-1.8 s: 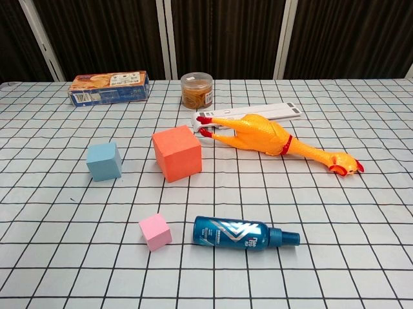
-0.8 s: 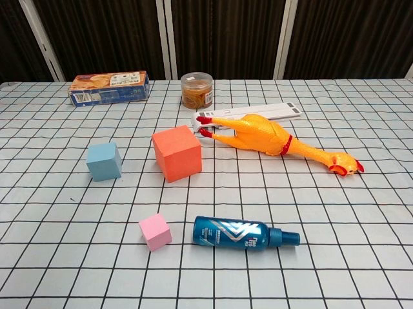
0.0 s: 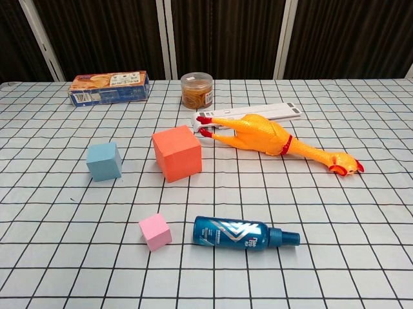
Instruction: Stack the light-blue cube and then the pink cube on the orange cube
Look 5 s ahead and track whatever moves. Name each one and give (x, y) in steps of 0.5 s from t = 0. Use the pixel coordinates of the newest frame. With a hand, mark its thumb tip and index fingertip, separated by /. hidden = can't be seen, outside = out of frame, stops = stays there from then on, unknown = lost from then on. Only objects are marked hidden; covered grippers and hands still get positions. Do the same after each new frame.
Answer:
light-blue cube: (104, 162) (104, 162) (104, 162) (104, 162) (104, 162) (104, 162) (104, 162) (104, 162) (103, 164) (106, 162) (109, 153)
robot hand with orange fingertips: outside outside (37, 156)/(56, 117) (53, 168)/(63, 129) (69, 169)/(72, 132) (89, 174)/(92, 139) (95, 175)/(96, 142) (98, 176)/(99, 144) (96, 175)/(94, 149) (99, 176)/(99, 147) (103, 166)/(102, 138)

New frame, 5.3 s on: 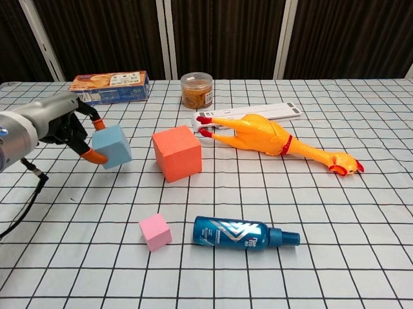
light-blue cube: (112, 147) (117, 113) (143, 94) (150, 109) (157, 117) (160, 119) (164, 121) (170, 120) (172, 123) (171, 125) (173, 126)
robot hand with orange fingertips: (106, 160)/(103, 133) (111, 125)/(106, 99) (137, 106)/(132, 79) (144, 121)/(140, 94) (151, 129)/(148, 102) (154, 131)/(150, 104) (159, 134)/(152, 106) (166, 133)/(158, 105) (167, 136)/(159, 108) (167, 139)/(159, 111) (169, 140)/(161, 111)

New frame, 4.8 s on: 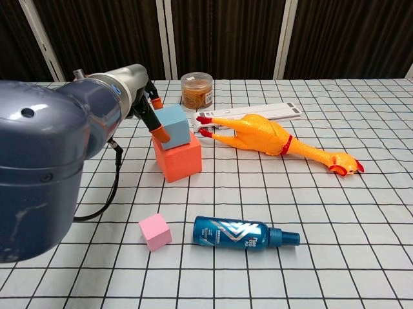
robot hand with orange fingertips: (168, 140)/(159, 111) (170, 140)/(161, 111) (168, 139)/(159, 112) (169, 141)/(161, 113) (170, 142)/(161, 113) (168, 140)/(160, 112) (167, 140)/(159, 111) (168, 139)/(160, 111) (166, 142)/(159, 112) (168, 142)/(160, 112) (160, 147)/(153, 118)

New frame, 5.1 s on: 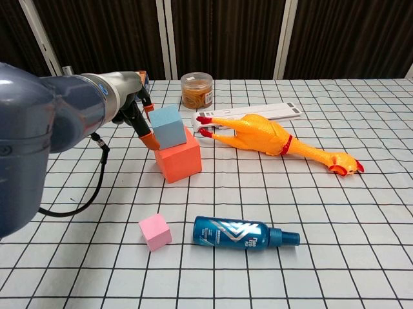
robot hand with orange fingertips: (157, 148)/(152, 119) (160, 149)/(153, 120) (162, 149)/(156, 121) (157, 149)/(152, 123) (154, 144)/(150, 119) (123, 117)/(125, 89) (132, 134)/(156, 102) (142, 184)/(179, 152) (134, 217)/(176, 189) (126, 234)/(169, 207) (131, 239)/(170, 214)

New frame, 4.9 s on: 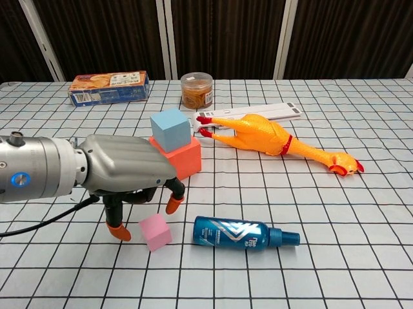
pink cube: (156, 232) (156, 232) (156, 232) (156, 232) (156, 232) (155, 232) (155, 228) (156, 205) (162, 160) (168, 102) (162, 87)
robot hand with orange fingertips: (129, 239)/(169, 213) (137, 241)/(174, 216) (139, 241)/(173, 217) (140, 240)/(171, 217) (139, 241)/(168, 219) (139, 242)/(166, 220) (139, 235)/(163, 215) (142, 211)/(165, 193) (149, 165)/(170, 146) (156, 107)/(175, 88) (150, 91)/(168, 74)

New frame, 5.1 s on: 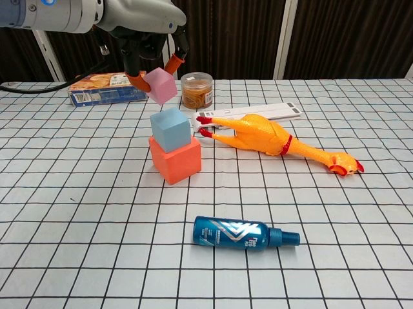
pink cube: (160, 86) (157, 92) (158, 94) (159, 95) (163, 100) (163, 106) (162, 108) (163, 107) (166, 107) (168, 103) (166, 107)
robot hand with orange fingertips: (148, 89)/(166, 73) (145, 95)/(165, 79) (145, 98)/(165, 80) (148, 98)/(166, 82) (152, 103)/(170, 88) (152, 109)/(170, 94) (151, 110)/(169, 95) (152, 109)/(169, 95) (155, 110)/(172, 95) (157, 106)/(175, 91) (156, 110)/(172, 95)

